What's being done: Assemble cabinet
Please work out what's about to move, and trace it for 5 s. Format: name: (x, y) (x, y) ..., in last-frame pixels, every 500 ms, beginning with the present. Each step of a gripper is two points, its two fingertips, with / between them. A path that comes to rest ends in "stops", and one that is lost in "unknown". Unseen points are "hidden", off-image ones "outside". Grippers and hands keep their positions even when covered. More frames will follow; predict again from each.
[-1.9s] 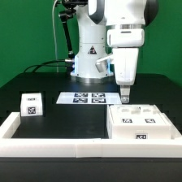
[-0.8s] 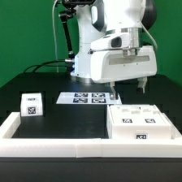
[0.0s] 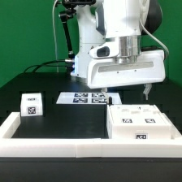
white cabinet body with two doors: (138, 122) (138, 122) (138, 122) (137, 121) (136, 118) (135, 112) (134, 108) (133, 109) (133, 110) (135, 113) (135, 112)
gripper: (112, 104)/(142, 101) (111, 114)/(141, 111) (113, 122)/(143, 118) (120, 122)/(135, 120) (123, 120)/(124, 120) (126, 98)/(126, 98) (129, 87)/(129, 87) (129, 84)/(129, 84) (129, 76)/(129, 76) (131, 77)/(132, 77) (126, 80)/(136, 79)

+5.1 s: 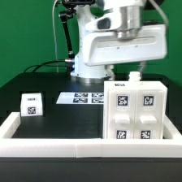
white rectangular cabinet top: (32, 104) (32, 104) (32, 104) (32, 104) (32, 104) (32, 104) (35, 101) (43, 93) (51, 85) (65, 75) (82, 64)
gripper: (119, 82)/(133, 81) (64, 85)/(91, 82) (39, 87)/(67, 84) (35, 88)/(63, 85) (21, 96)/(48, 92) (16, 101)/(43, 97) (17, 105)/(44, 102) (21, 105)/(39, 103) (32, 92)/(51, 90) (62, 69)/(83, 67) (72, 60)/(95, 59)

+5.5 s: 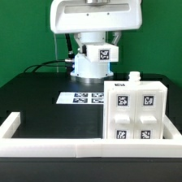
white cabinet body with two doors: (135, 112) (135, 112) (135, 112) (135, 112) (135, 112) (134, 113) (134, 113) (134, 113) (136, 113) (140, 113) (143, 112)
white rectangular cabinet top: (100, 52) (123, 58) (127, 61) (132, 65) (136, 69) (137, 73) (137, 73) (136, 73) (135, 73) (140, 73) (144, 72)
gripper: (83, 54)/(107, 52) (106, 59)/(132, 57) (110, 61)/(135, 58) (117, 67)/(143, 64) (119, 70)/(145, 67) (120, 75)/(145, 72) (120, 75)/(145, 71) (120, 74)/(147, 72) (123, 74)/(151, 73) (131, 73)/(155, 74) (139, 72)/(155, 74)

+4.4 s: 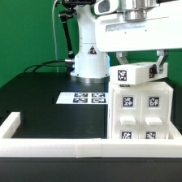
white cabinet body with two doors: (139, 113) (143, 112) stops
white rectangular cabinet top: (139, 73) (144, 73) stops
gripper: (130, 73)/(154, 74) (136, 73)/(156, 74) (146, 72)/(150, 75) (151, 71)/(150, 75) (153, 55)/(154, 56) (148, 57)/(166, 56) (141, 58)/(172, 54) (133, 59)/(173, 52) (132, 60)/(170, 53) (136, 63)/(158, 56) (142, 73)/(151, 65)

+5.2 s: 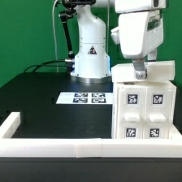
gripper: (142, 78)/(151, 69) (141, 77)/(149, 71) (135, 77)/(154, 72) (132, 77)/(157, 73) (132, 76)/(159, 73) (133, 75)/(157, 74) (136, 75)/(155, 74) (141, 74)/(146, 75) (147, 73)/(140, 76) (151, 67)/(141, 71) (152, 58)/(144, 59)

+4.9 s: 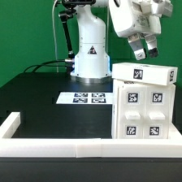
white rectangular cabinet top: (145, 74) (145, 74) (145, 73) (145, 74) (145, 74) (145, 74) (145, 74) (145, 74) (144, 74) (143, 75) (141, 75)
gripper: (153, 58)/(143, 59) (145, 60)/(158, 59) (139, 63)/(166, 58) (134, 62)/(173, 53) (134, 65)/(170, 54) (135, 68)/(162, 57) (128, 76)/(154, 65) (132, 78)/(151, 69) (130, 77)/(152, 69) (129, 77)/(156, 71) (131, 76)/(157, 72)

